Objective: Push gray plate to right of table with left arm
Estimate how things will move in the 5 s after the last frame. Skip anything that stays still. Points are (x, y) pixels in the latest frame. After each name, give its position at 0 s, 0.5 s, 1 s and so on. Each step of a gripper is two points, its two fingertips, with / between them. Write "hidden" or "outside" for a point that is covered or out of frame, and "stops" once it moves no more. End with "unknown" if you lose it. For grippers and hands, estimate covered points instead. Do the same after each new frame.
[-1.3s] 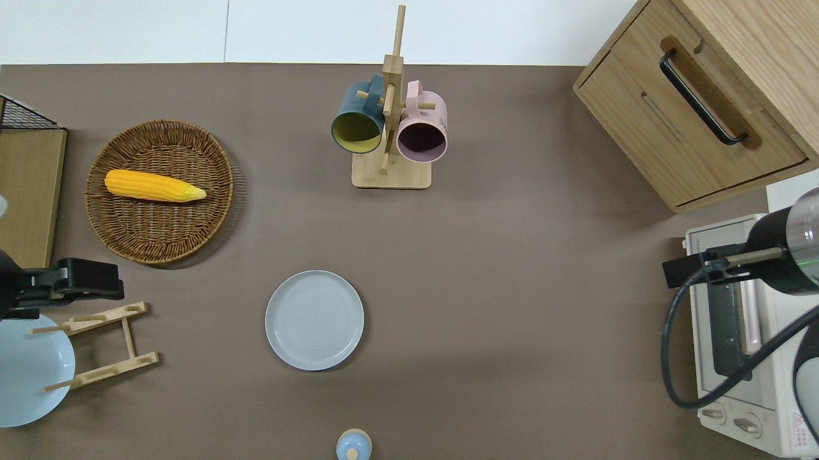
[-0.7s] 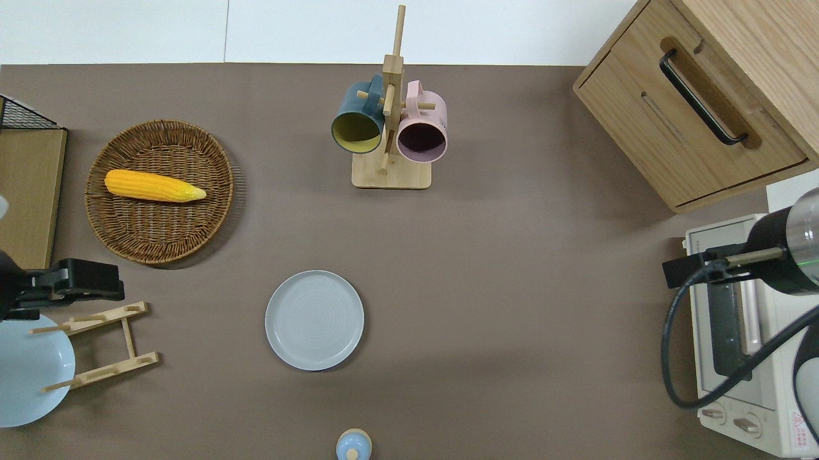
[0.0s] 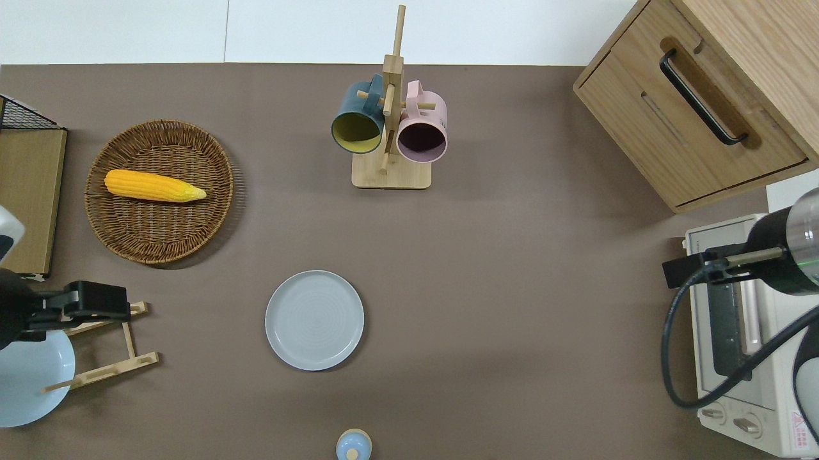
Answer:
gray plate: (315, 319) (315, 319) (315, 319) (315, 319) (315, 319) (315, 319) (319, 319) (342, 316) (401, 315) (460, 323) (487, 328)
robot's left gripper: (126, 313)/(47, 332) (178, 339)/(107, 354) (221, 346)/(159, 357) (251, 343)/(199, 353) (285, 335)/(241, 343) (281, 336)/(256, 341) (273, 335)/(271, 335) (295, 332)/(294, 332) (352, 335)/(351, 335) (426, 345)/(425, 346) (463, 345)/(444, 354)

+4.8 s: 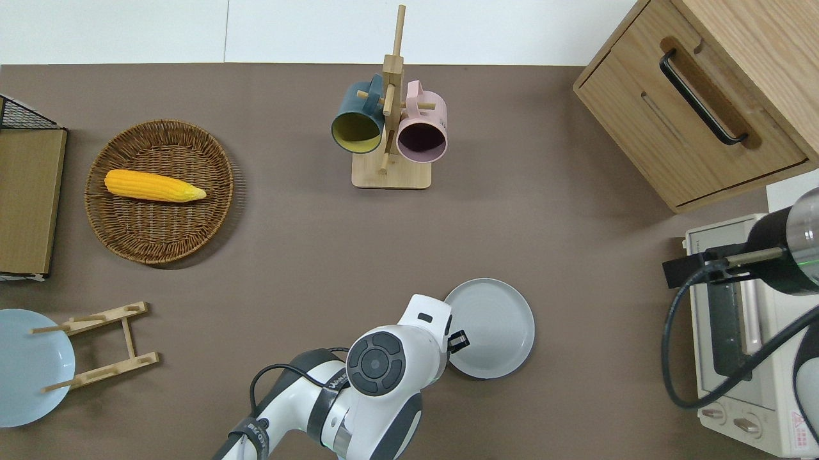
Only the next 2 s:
robot's left gripper: (446, 350)/(444, 351) (459, 337)/(417, 353) (354, 294)/(306, 304) (238, 293)/(181, 296) (156, 300)/(86, 308)

